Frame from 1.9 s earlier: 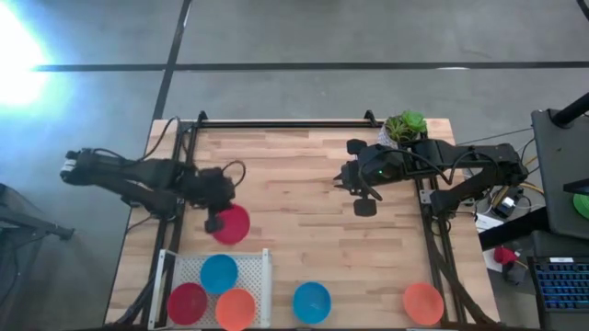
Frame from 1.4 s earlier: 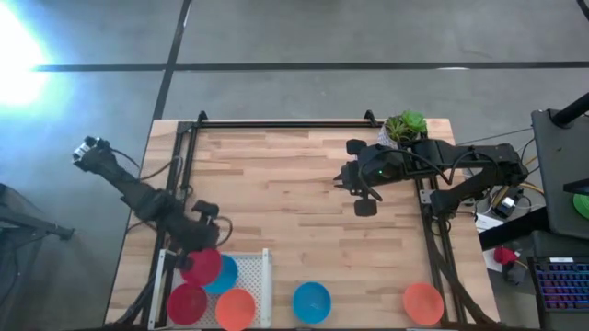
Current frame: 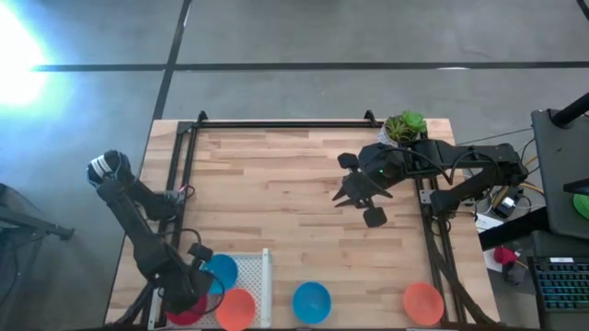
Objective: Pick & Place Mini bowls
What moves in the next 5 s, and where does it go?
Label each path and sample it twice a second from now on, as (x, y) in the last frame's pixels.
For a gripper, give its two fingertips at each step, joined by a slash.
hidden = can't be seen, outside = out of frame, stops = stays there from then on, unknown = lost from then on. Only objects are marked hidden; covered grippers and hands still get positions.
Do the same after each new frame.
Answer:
robot's left gripper: (199, 285)/(199, 285) (198, 283)/(198, 283) (198, 283)/(198, 283) (202, 279)/(200, 283) (195, 279)/(193, 284) (211, 261)/(209, 267) (229, 224)/(230, 229) (227, 203)/(230, 208) stops
robot's right gripper: (336, 206)/(334, 202) (336, 206)/(334, 201) (336, 206)/(334, 202) (336, 206)/(334, 201) (336, 206)/(334, 202) (336, 206)/(334, 201) (335, 206)/(333, 201) (337, 216)/(335, 211) (326, 244)/(324, 241) (317, 268)/(315, 265) (314, 278)/(312, 275)

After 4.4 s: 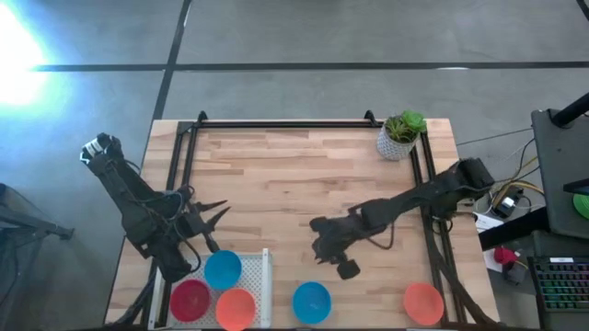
blue bowl: (312, 303) (312, 303) (312, 303) (312, 303) (312, 303) (312, 301) (315, 299) (319, 298) (311, 274) (297, 228) (293, 208)
robot's right gripper: (318, 263)/(316, 260) (313, 276)/(311, 273) (315, 283)/(313, 280) (316, 286)/(315, 283) (313, 284)/(312, 281) (311, 283)/(310, 280) (313, 285)/(312, 282) (311, 284)/(311, 284) (305, 264)/(305, 264) (295, 210)/(295, 210) (295, 195)/(295, 195)

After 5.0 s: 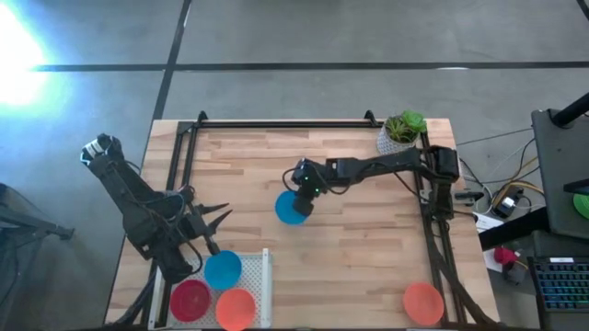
robot's left gripper: (229, 204)/(231, 209) (229, 204)/(231, 209) (229, 204)/(231, 209) (229, 204)/(231, 209) (229, 204)/(231, 209) (229, 204)/(231, 209) (230, 204)/(233, 209) (242, 192)/(245, 196) (257, 184)/(260, 188) (269, 174)/(272, 178) (275, 183)/(277, 187)
robot's right gripper: (295, 195)/(295, 195) (295, 196)/(295, 196) (295, 196)/(295, 196) (296, 196)/(296, 196) (295, 198)/(296, 195) (294, 195)/(296, 191) (301, 189)/(302, 185) (311, 202)/(312, 198) (313, 219)/(313, 215) (316, 231)/(316, 226) (316, 231)/(316, 227)

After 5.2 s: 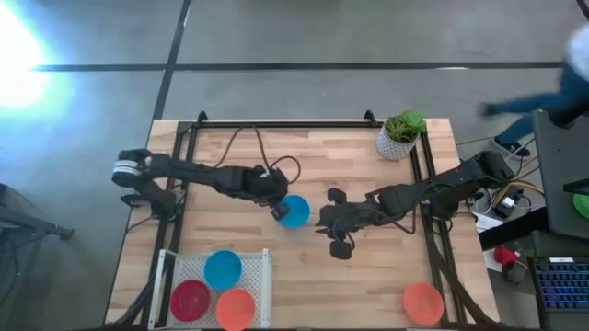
blue bowl: (293, 211) (293, 211) (293, 211) (290, 210) (285, 205) (271, 211) (248, 227) (225, 244) (219, 256) (220, 263) (220, 264)
robot's left gripper: (279, 191)/(281, 195) (281, 195)/(283, 199) (280, 198)/(282, 201) (279, 201)/(281, 204) (281, 198)/(281, 198) (260, 182)/(260, 182) (233, 199)/(233, 199) (221, 224)/(221, 224) (225, 244)/(225, 244) stops

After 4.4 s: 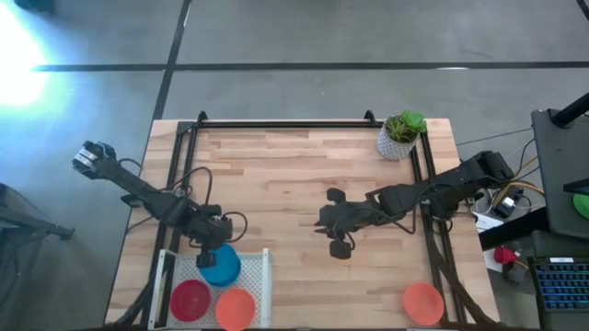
blue bowl: (220, 263) (220, 264) (220, 264) (220, 265) (221, 265) (222, 268) (221, 274) stops
robot's left gripper: (221, 244)/(221, 244) (221, 244)/(221, 244) (220, 246)/(220, 246) (221, 247)/(221, 247) (226, 247)/(226, 247) (224, 248)/(223, 253) (222, 257)/(220, 262) (226, 255)/(225, 259) (223, 258)/(223, 258) (227, 252)/(227, 252) (248, 218)/(248, 218)
robot's right gripper: (315, 231)/(315, 227) (315, 231)/(315, 227) (315, 231)/(315, 226) (315, 231)/(315, 227) (315, 231)/(315, 227) (315, 231)/(315, 227) (315, 231)/(315, 227) (315, 231)/(315, 227) (315, 231)/(315, 227) (323, 240)/(323, 236) (356, 256)/(357, 253)

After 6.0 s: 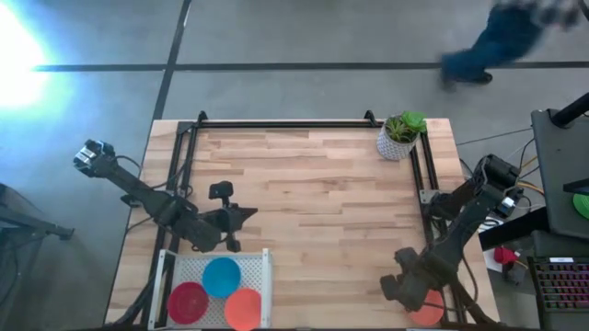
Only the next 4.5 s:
orange bowl: (423, 304) (424, 305) (426, 305) (426, 305) (426, 305) (425, 302) (420, 291) (404, 271) (372, 240) (339, 214)
robot's right gripper: (406, 291)/(409, 290) (401, 302)/(404, 301) (400, 307)/(403, 306) (409, 296)/(413, 295) (405, 302)/(409, 301) (404, 303)/(408, 302) (404, 300)/(405, 299) (398, 287)/(398, 287) (367, 260)/(367, 260) (331, 226)/(331, 226)

